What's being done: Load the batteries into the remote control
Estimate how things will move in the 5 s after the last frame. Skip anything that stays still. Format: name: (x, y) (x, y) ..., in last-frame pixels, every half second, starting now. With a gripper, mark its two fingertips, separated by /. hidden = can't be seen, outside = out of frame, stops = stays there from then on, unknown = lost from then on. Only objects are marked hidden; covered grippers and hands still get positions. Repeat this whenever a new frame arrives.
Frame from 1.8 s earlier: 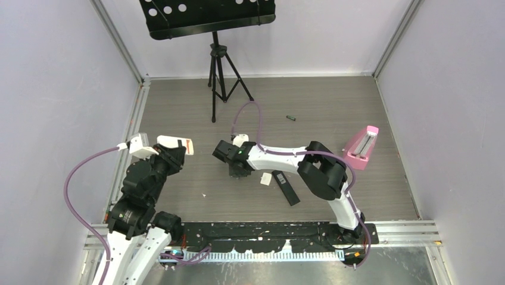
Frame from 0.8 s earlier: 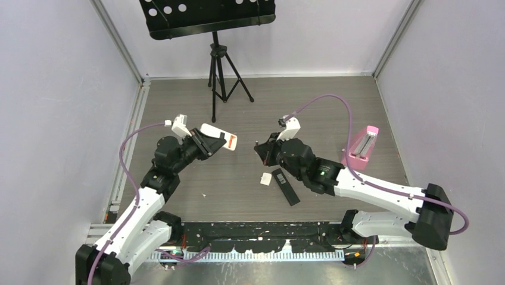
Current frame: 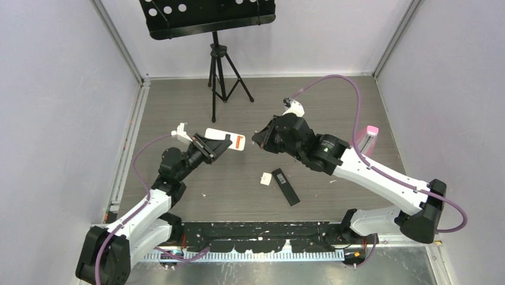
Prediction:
white remote control: (225, 139) (224, 140) (223, 142) (222, 142) (222, 143) (225, 144) (239, 148) (244, 154) stops
orange battery: (254, 137) (245, 146) (240, 144) (239, 144) (237, 144) (240, 147) (251, 154) (254, 161) hidden hidden hidden
robot's left gripper: (230, 142)/(230, 141) (229, 143)/(229, 141) (228, 145)/(228, 143) (227, 145)/(228, 143) (227, 145)/(227, 143) (229, 147)/(229, 145) (243, 150)/(243, 148) (246, 158)/(246, 156) stops
robot's right gripper: (255, 138)/(255, 138) (247, 146)/(247, 146) (242, 145)/(243, 145) (240, 146)/(241, 147) (236, 145)/(241, 146) (235, 137)/(254, 143) (242, 145)/(260, 146) (244, 158)/(258, 156) (247, 164)/(256, 162) (246, 165)/(255, 162) (244, 167)/(254, 164)

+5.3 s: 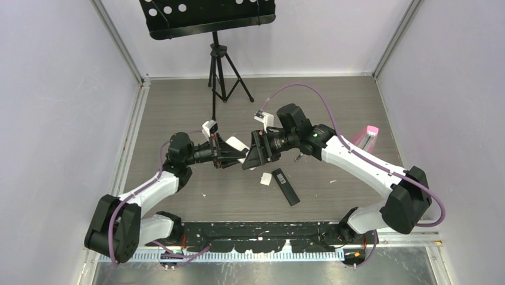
white remote control: (241, 153) (241, 152) (241, 152) (241, 152) (240, 153) (240, 153) (236, 155) (230, 159) (223, 163) (217, 165) (218, 166)
orange battery: hidden hidden hidden (251, 162) hidden hidden (246, 165) (240, 167) (233, 170) (228, 174) (227, 175)
robot's left gripper: (245, 157)/(245, 155) (245, 157)/(245, 155) (244, 157)/(244, 155) (244, 157)/(244, 155) (244, 157)/(244, 155) (243, 158)/(243, 156) (242, 157)/(242, 156) (238, 157)/(238, 155) (224, 168)/(226, 166) (219, 171)/(221, 169) (219, 171)/(221, 170)
robot's right gripper: (243, 167)/(253, 164) (245, 166)/(251, 165) (242, 162)/(250, 162) (243, 160)/(249, 160) (246, 165)/(250, 165) (245, 163)/(250, 164) (246, 160)/(248, 161) (249, 156)/(257, 159) (258, 170)/(273, 165) (261, 185)/(273, 173) (261, 185)/(272, 173)

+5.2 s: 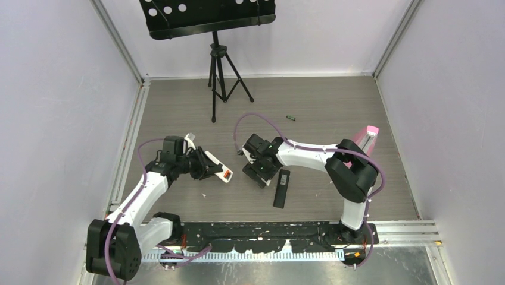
white remote control: (218, 166) (218, 167) (223, 167) (228, 167) (231, 165) (234, 162) (234, 164) stops
orange battery: (227, 175) (228, 175) (233, 174) (238, 174) (241, 173) (245, 172) hidden hidden hidden hidden hidden
robot's left gripper: (219, 171)/(221, 170) (219, 172)/(221, 170) (221, 171)/(222, 170) (229, 171)/(231, 170) (237, 164)/(239, 163) (236, 166)/(238, 166) (237, 169)/(238, 168) stops
robot's right gripper: (261, 186)/(272, 174) (264, 187)/(271, 175) (265, 186)/(270, 177) (261, 183)/(267, 174) (253, 182)/(259, 172) (250, 177)/(257, 167) (248, 179)/(254, 169) (248, 180)/(254, 170) (247, 180)/(254, 171) stops

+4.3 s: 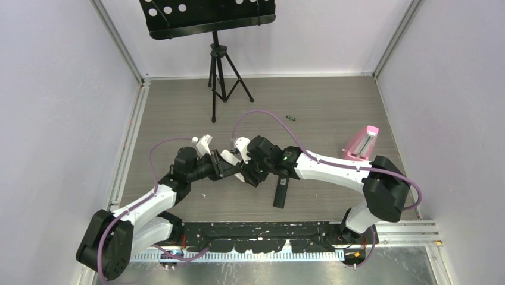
white remote control: (235, 167) (234, 168) (234, 168) (233, 168) (235, 164) (239, 161) (233, 165) (227, 168) (222, 169) stops
white battery cover: hidden hidden hidden hidden hidden (252, 171) (262, 179) (269, 184) stops
robot's left gripper: (238, 170)/(239, 169) (238, 172)/(239, 171) (238, 172)/(239, 171) (239, 172)/(240, 171) (239, 171)/(241, 170) (241, 165)/(241, 164) (239, 165)/(240, 163) (228, 171)/(230, 170) (224, 173)/(226, 172) stops
robot's right gripper: (247, 181)/(253, 171) (246, 183)/(253, 174) (246, 183)/(252, 173) (246, 182)/(253, 173) (244, 181)/(254, 171) (239, 173)/(255, 159) (248, 153)/(265, 149) (260, 175)/(276, 172) (259, 181)/(276, 180) stops

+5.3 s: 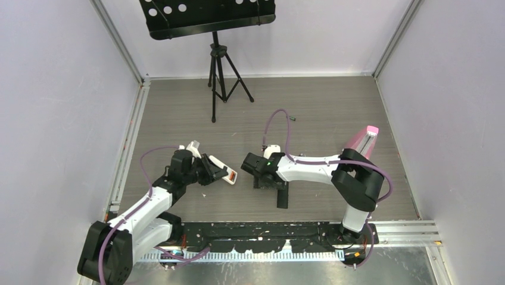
white remote control: (222, 169) (226, 171) (240, 170) (245, 169) (243, 168) (242, 169) (241, 169) stops
orange battery: (233, 176) (236, 178) (249, 179) hidden hidden hidden hidden hidden hidden hidden hidden
robot's left gripper: (224, 174)/(226, 173) (227, 175)/(229, 174) (241, 174)/(243, 173) (246, 173)/(247, 172) (245, 171)/(247, 171) (244, 172)/(246, 172) (243, 173)/(245, 173) stops
robot's right gripper: (262, 185)/(277, 186) (264, 185)/(276, 185) (256, 182)/(266, 175) (253, 186)/(261, 177) (253, 184)/(260, 175) (252, 185)/(260, 176) (251, 185)/(258, 176) stops

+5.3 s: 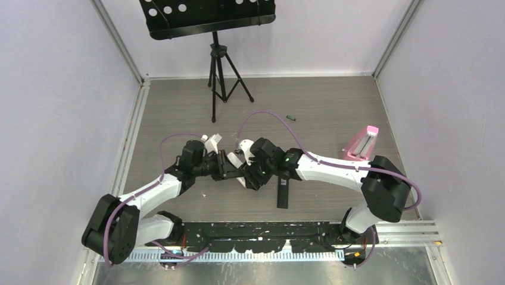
white remote control: (238, 171) (238, 171) (238, 172) (238, 166) (236, 164) (237, 163) (236, 158) (235, 152) (232, 148) (230, 143) (235, 141)
white battery cover: (245, 182) (244, 182) (244, 182) (245, 175) (244, 172) (248, 171) (248, 165) (247, 158) (245, 153) (243, 148) (247, 149)
robot's left gripper: (241, 175)/(243, 174) (241, 175)/(243, 174) (242, 176)/(243, 175) (243, 172)/(244, 170) (240, 168)/(241, 166) (240, 168)/(241, 166) (239, 164)/(240, 162) (238, 157)/(238, 155) (237, 153)/(237, 151) (233, 144)/(233, 142) (239, 145)/(240, 144)
robot's right gripper: (248, 186)/(255, 177) (247, 186)/(254, 177) (247, 185)/(255, 177) (248, 181)/(257, 171) (245, 176)/(256, 165) (240, 174)/(256, 161) (252, 152)/(269, 152) (250, 147)/(258, 152) (247, 149)/(251, 152) (241, 139)/(244, 141) (246, 143)/(252, 145)

